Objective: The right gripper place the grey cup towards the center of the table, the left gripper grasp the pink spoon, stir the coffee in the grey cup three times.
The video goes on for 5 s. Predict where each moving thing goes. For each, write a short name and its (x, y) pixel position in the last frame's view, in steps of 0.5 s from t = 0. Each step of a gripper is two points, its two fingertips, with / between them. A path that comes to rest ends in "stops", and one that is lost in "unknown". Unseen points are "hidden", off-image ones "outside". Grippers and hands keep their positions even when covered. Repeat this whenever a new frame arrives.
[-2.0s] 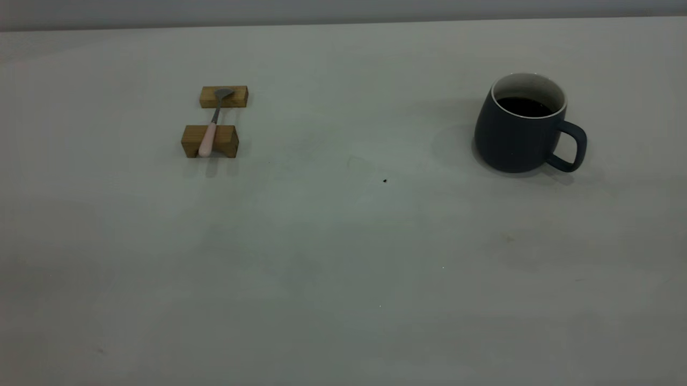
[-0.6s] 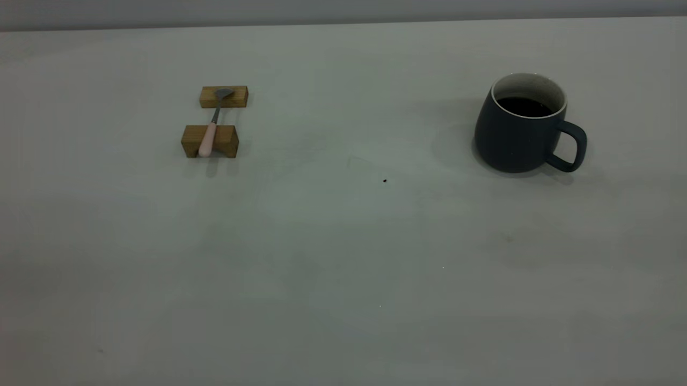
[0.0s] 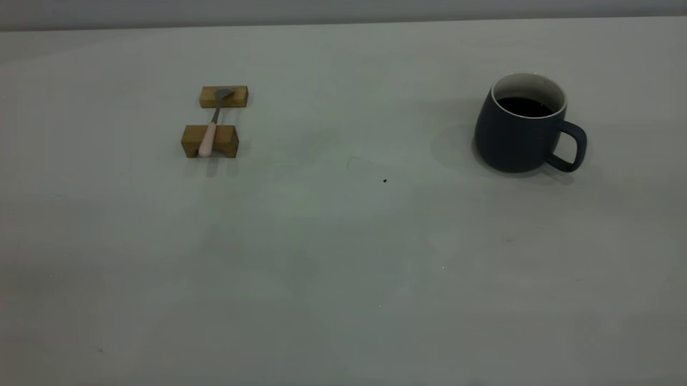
dark grey cup of coffee: (526, 123) (526, 123) (526, 123) (526, 123) (526, 123) (526, 121) (507, 114) (437, 128) (412, 131) (395, 132) (395, 132)
robot's right gripper: outside outside (618, 101)/(665, 87) (585, 141)/(616, 116) (568, 146)/(595, 122) (564, 150)/(579, 138) (542, 147)/(550, 140) (470, 159)/(478, 150) (423, 157)/(432, 148) (411, 160)/(437, 139) outside

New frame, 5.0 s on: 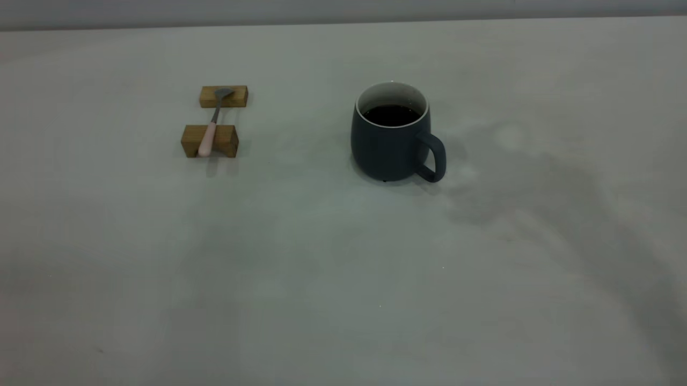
robot's left gripper: outside outside outside outside outside outside outside outside outside (142, 109)/(195, 111) (184, 150)/(230, 150)

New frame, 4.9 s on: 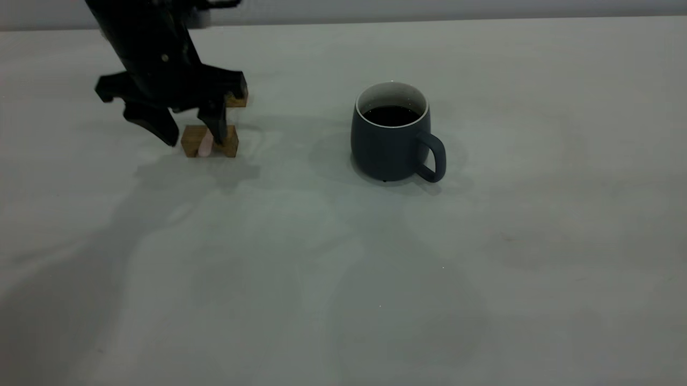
pink-handled spoon: (214, 123) (218, 122) (233, 71) (346, 48) (413, 57) (417, 84) (418, 100) (413, 101) (400, 109) (391, 94) (403, 98)
robot's left gripper: (178, 143)/(227, 143) (206, 151)/(221, 150) (233, 84)/(247, 79) outside (430, 31)/(434, 21) (416, 67)/(418, 57) (430, 89)/(431, 81) (417, 76)/(420, 67) (418, 93)/(420, 86) (415, 73)/(419, 64) (426, 87)/(429, 79)

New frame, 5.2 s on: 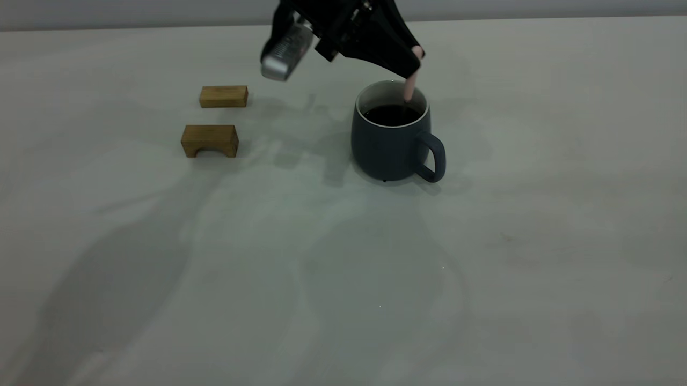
dark grey cup of coffee: (395, 132) (406, 127) (426, 123) stops
pink-handled spoon: (407, 100) (413, 93) (429, 99) (406, 94) stops
robot's left gripper: (411, 83)/(414, 76) (407, 78)/(411, 68) (419, 89)/(425, 79) (373, 121)/(393, 99) outside outside outside outside outside outside outside

